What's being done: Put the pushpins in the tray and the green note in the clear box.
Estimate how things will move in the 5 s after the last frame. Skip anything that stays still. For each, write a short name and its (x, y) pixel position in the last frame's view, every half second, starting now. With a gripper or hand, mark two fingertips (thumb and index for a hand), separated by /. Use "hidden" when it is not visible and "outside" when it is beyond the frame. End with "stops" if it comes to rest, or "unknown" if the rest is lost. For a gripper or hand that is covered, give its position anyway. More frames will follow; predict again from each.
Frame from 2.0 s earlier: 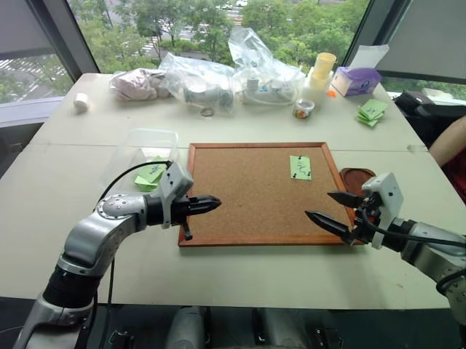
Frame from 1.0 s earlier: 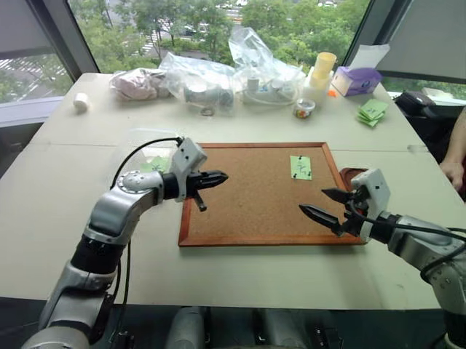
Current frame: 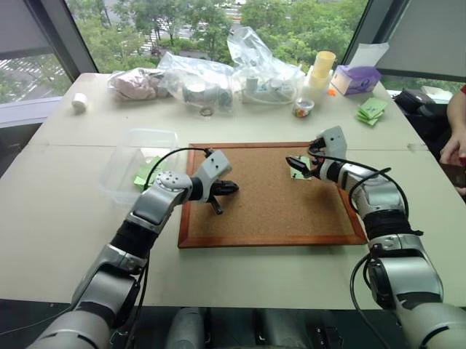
blue pushpin: (300, 157) (300, 153) (314, 145) (351, 168) (354, 182) (355, 188) hidden hidden hidden hidden (355, 189)
green pushpin: hidden (307, 174) (307, 174) (307, 174) (308, 175) (309, 175) (307, 174) hidden (309, 174) (332, 154) (363, 169)
right gripper: (285, 158)/(309, 150) (296, 151)/(301, 150) (311, 144)/(315, 143) (348, 165)/(354, 164) (346, 172)/(361, 170) (350, 162)/(375, 162) (319, 169)/(345, 167) (306, 172)/(325, 169) (307, 170)/(312, 169) (330, 153)/(334, 152) (360, 167)/(365, 167)
human hand on the left: (461, 156)/(442, 161) (459, 155)/(440, 161) (458, 154)/(439, 159) (458, 154)/(440, 160) (461, 156)/(442, 162) (449, 153)/(436, 153) (449, 145)/(443, 151) (454, 142)/(454, 151) (454, 144)/(456, 151) (451, 144)/(451, 151) (454, 142)/(455, 151)

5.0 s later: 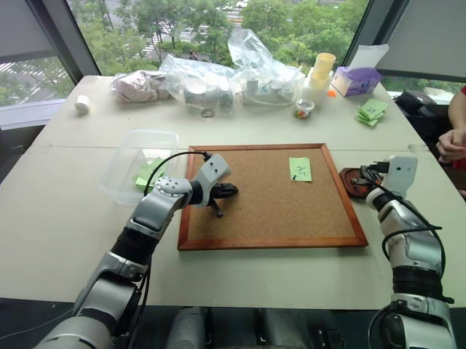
green paper note: (300, 169) (300, 169) (300, 169) (300, 169) (300, 169) (301, 164) (303, 151) (307, 151) (301, 168) (309, 164) (303, 142)
green pushpin: (363, 169) (358, 179) hidden hidden (358, 180) (358, 180) hidden hidden hidden hidden hidden
dark pushpin: (294, 177) (294, 177) (294, 177) (294, 177) (294, 177) (295, 171) (296, 156) hidden hidden hidden hidden
left gripper: (239, 190)/(237, 187) (239, 190)/(237, 187) (239, 190)/(237, 187) (238, 190)/(236, 187) (238, 190)/(236, 187) (239, 191)/(236, 188) (240, 191)/(237, 188) (272, 137)/(267, 139) (299, 143)/(283, 159) (279, 175)/(271, 174) (304, 169)/(281, 161)
right gripper: (360, 167)/(365, 167) (353, 168)/(369, 169) (344, 163)/(368, 167) (322, 168)/(338, 170) (299, 174)/(308, 174) (291, 170)/(296, 169) (293, 154)/(298, 153) (291, 153)/(294, 150) (285, 155)/(290, 151) (297, 149)/(301, 147) (297, 127)/(301, 124)
human hand on the left: (454, 142)/(455, 151) (445, 149)/(450, 156) (435, 142)/(439, 150) (441, 144)/(440, 149) (448, 147)/(440, 147) (453, 149)/(442, 147) (457, 151)/(444, 149) (458, 148)/(449, 151) (453, 148)/(444, 150) stops

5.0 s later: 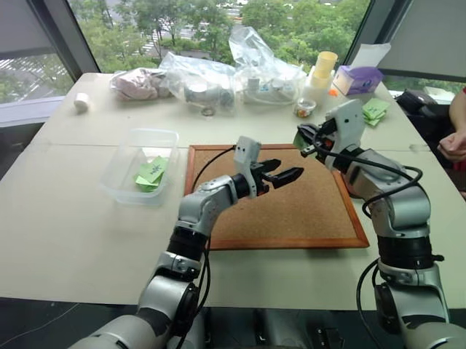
green paper note: (303, 142) (301, 140) (298, 139) (295, 138) (293, 138) (292, 133) (292, 120) (286, 147) (291, 165) (289, 165) (266, 149)
left gripper: (304, 169)/(281, 161) (303, 159)/(280, 154) (306, 152)/(282, 148) (308, 145)/(285, 142) (300, 140)/(285, 139) (291, 130)/(287, 130) (294, 120)/(289, 120) (288, 147)/(284, 146) (294, 164)/(290, 164) (292, 164)/(287, 163) (269, 148)/(265, 147)
right gripper: (297, 127)/(301, 124) (295, 125)/(299, 123) (293, 125)/(297, 123) (290, 124)/(295, 122) (289, 127)/(293, 125) (293, 128)/(297, 126) (319, 124)/(323, 124) (353, 139)/(357, 139) (357, 175)/(366, 175) (354, 162)/(381, 166) (344, 143)/(373, 145)
human hand on the left: (451, 148)/(444, 151) (451, 150)/(447, 159) stops

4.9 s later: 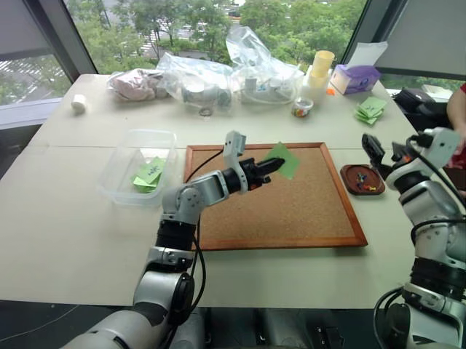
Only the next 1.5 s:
green paper note: (282, 161) (205, 100) (146, 135) (154, 164)
left gripper: (285, 160)/(280, 159) (206, 100)/(202, 100) (148, 130)/(144, 129) (150, 134)/(146, 129)
right gripper: (364, 135)/(394, 142) (265, 175)/(287, 153) (251, 190)/(269, 163) (250, 189)/(268, 163)

